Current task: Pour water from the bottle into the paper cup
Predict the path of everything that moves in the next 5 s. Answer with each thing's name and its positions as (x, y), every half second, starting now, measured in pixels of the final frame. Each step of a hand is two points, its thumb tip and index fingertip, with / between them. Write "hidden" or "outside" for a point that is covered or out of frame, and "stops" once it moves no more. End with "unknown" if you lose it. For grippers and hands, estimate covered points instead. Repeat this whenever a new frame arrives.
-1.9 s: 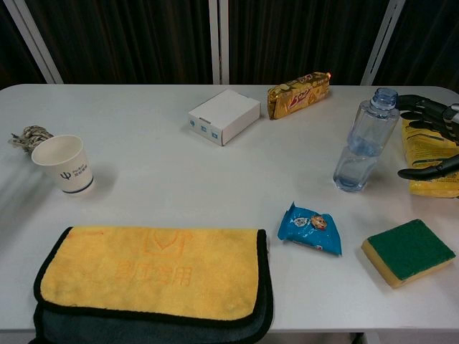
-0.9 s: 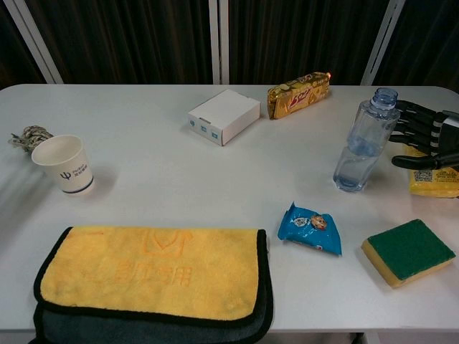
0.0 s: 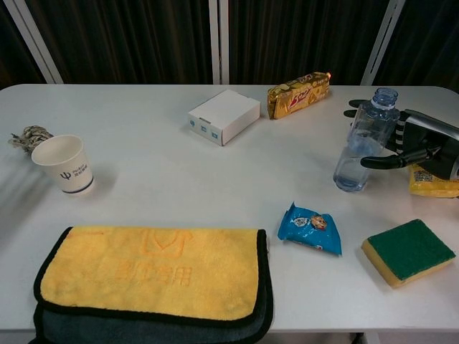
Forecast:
clear plastic water bottle: (366, 142) (364, 142) (361, 141) (364, 138) (380, 115) (412, 67) (424, 35) (426, 27) (428, 28) stops
white paper cup: (65, 164) (65, 164) (65, 164) (65, 164) (65, 164) (65, 164) (65, 164) (65, 164) (65, 164) (74, 163) (120, 163)
left robot hand: outside outside outside outside outside (7, 188)/(20, 110) (39, 187)/(63, 108) (57, 186)/(76, 116) (57, 182)/(76, 127) (73, 173)/(88, 134) (120, 172)/(135, 135)
right robot hand: (361, 162)/(349, 103) (351, 161)/(340, 103) (346, 144)/(328, 110) (348, 139)/(335, 144) (362, 116)/(349, 124) (394, 67)/(377, 77) (412, 29)/(393, 40) (415, 18)/(395, 31) (417, 19)/(398, 32) stops

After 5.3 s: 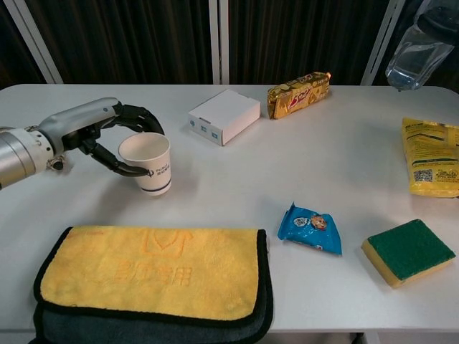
clear plastic water bottle: (430, 30) (439, 19) (439, 21) (440, 23) (439, 24) (421, 43) (378, 81) (326, 93) (293, 96) (275, 100) (268, 100)
white paper cup: (147, 163) (191, 161) (212, 161) (216, 162) stops
left robot hand: (148, 172)/(164, 135) (194, 171)/(207, 134) (214, 170)/(227, 134) (218, 175)/(231, 129) (202, 174)/(221, 111) (131, 157)/(149, 86) (32, 137)/(45, 59) outside outside outside outside
right robot hand: (419, 20)/(401, 34) (429, 8)/(410, 22) (428, 11)/(410, 24) (430, 14)/(411, 26) (429, 16)/(410, 27) (406, 42)/(390, 50) (357, 90)/(348, 93) (307, 105)/(302, 97) (276, 110)/(276, 94) (265, 119)/(264, 97) (260, 119)/(257, 95)

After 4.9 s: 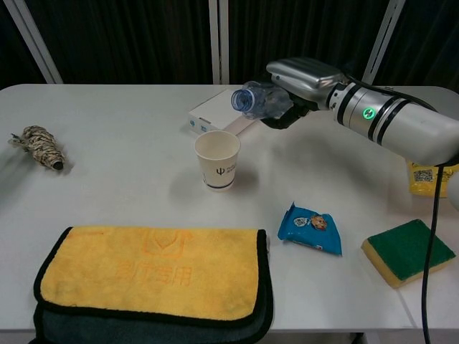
clear plastic water bottle: (270, 100) (263, 102) (262, 103) (262, 105) (261, 107) (259, 107) (258, 107) (257, 108) (255, 108) (252, 109) (250, 98)
right robot hand: (262, 120)/(259, 95) (258, 120)/(251, 93) (260, 121)/(249, 91) (263, 122)/(247, 90) (263, 124)/(243, 90) (263, 123)/(241, 90) (261, 123)/(240, 90) (260, 123)/(239, 90) (260, 123)/(238, 90) (257, 124)/(235, 91) (247, 115)/(237, 91)

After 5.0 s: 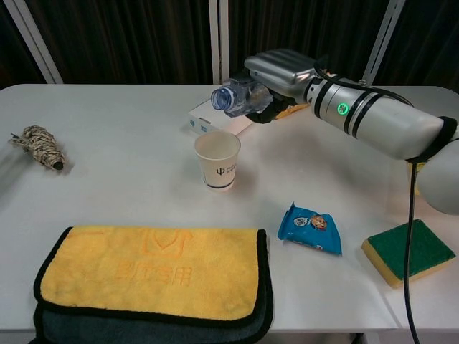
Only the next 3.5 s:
clear plastic water bottle: (250, 98) (289, 81) (336, 94) (354, 118) (353, 128) (357, 132) (366, 131) (375, 132)
right robot hand: (247, 115)/(237, 91) (272, 93)/(270, 81) (317, 96)/(312, 98) (337, 116)/(329, 122) (335, 128)/(326, 134) (340, 134)/(328, 123) (349, 144)/(339, 99) (367, 154)/(358, 94)

